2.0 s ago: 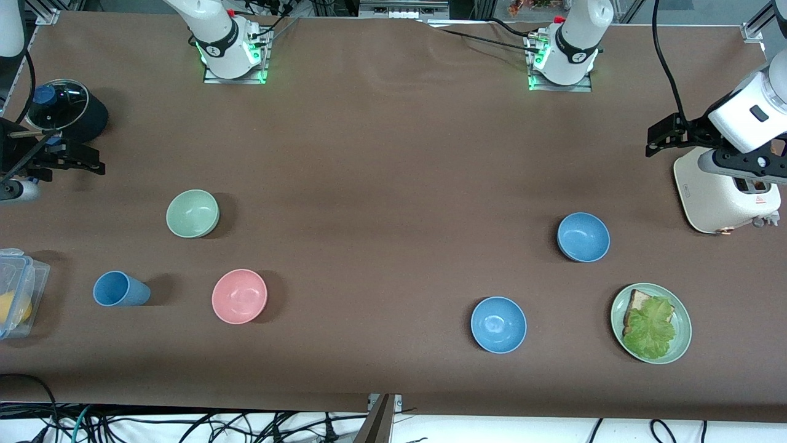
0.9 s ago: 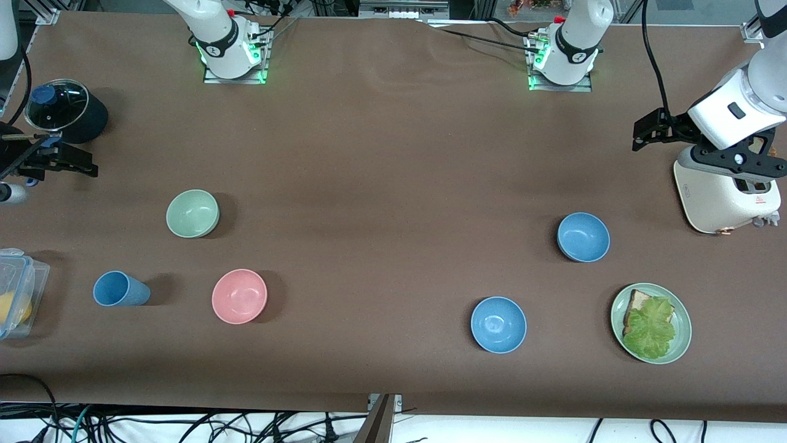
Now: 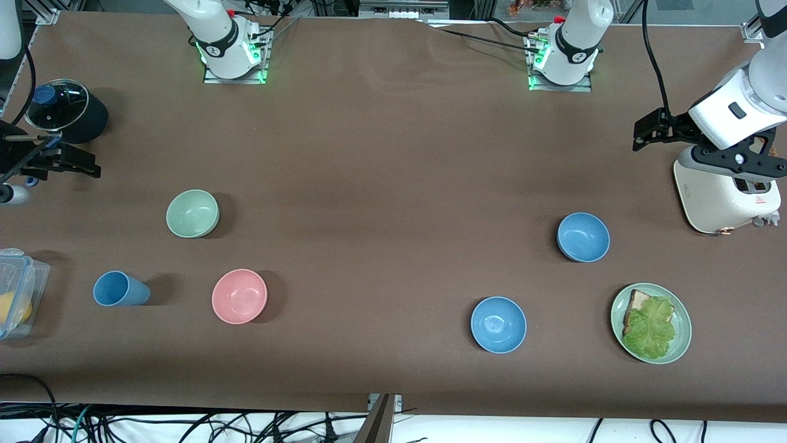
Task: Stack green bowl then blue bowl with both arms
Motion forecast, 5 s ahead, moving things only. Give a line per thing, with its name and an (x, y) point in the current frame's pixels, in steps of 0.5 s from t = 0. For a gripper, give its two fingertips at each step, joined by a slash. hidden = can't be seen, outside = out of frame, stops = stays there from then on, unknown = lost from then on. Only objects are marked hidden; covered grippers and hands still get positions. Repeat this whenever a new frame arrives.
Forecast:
green bowl: (192, 213) (192, 213) (192, 213) (192, 213) (192, 213) (192, 213) (192, 213) (192, 213) (192, 213) (197, 213) (218, 219)
robot's right gripper: (48, 175)/(97, 173) (48, 175)/(97, 173) (48, 175)/(97, 173) (54, 179)/(99, 180) (85, 200)/(123, 202) (121, 215)/(153, 217) (145, 216)/(173, 219) (157, 212)/(185, 214) (168, 211)/(185, 212) (181, 212)/(182, 212) (193, 216)/(194, 216)

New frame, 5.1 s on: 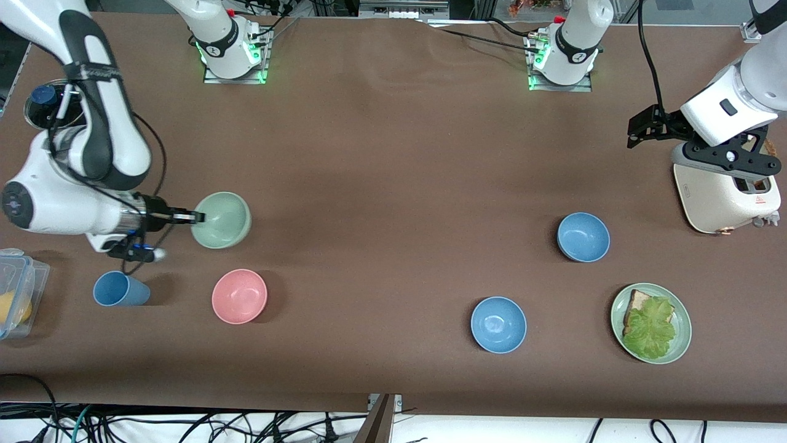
green bowl: (221, 220) (321, 216) (386, 214) (413, 210) stops
robot's left gripper: (631, 143)/(680, 154) (631, 143)/(680, 154) (631, 143)/(680, 154) (631, 143)/(679, 154) (633, 143)/(682, 153) (636, 144)/(686, 154) (664, 174)/(712, 179) (647, 192)/(689, 195) (619, 219)/(656, 223) (604, 231)/(637, 235) (596, 234)/(622, 237)
robot's right gripper: (202, 217)/(203, 217) (299, 212)/(300, 212) (371, 206)/(372, 207) (392, 204)/(393, 204) (399, 200)/(400, 200) (398, 199)/(405, 201) (380, 210)/(410, 215) (282, 239)/(317, 235) (172, 244)/(209, 241) (105, 226)/(146, 227) (53, 210)/(101, 213)

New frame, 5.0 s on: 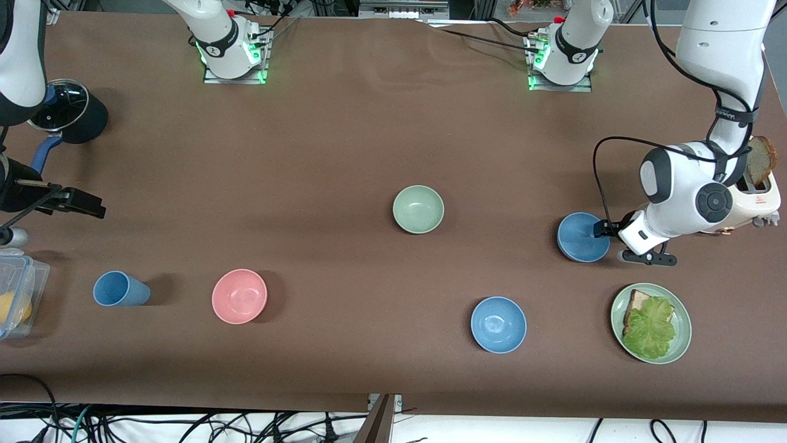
blue bowl: (583, 236) (585, 233) (568, 228) (536, 215) (471, 190) (431, 192) (419, 197) (418, 201) (417, 205) stops
robot's left gripper: (596, 234)/(623, 237) (598, 236)/(605, 237) (599, 237)/(601, 237) (557, 222)/(560, 223) (490, 194)/(493, 195) (454, 197)/(457, 198) (441, 203)/(444, 203) (440, 205)/(443, 205) (439, 209)/(442, 210) (432, 210)/(446, 213) (442, 214)/(475, 220)
robot's right gripper: (54, 210)/(101, 213) (35, 193)/(85, 197) (24, 186)/(74, 189) stops

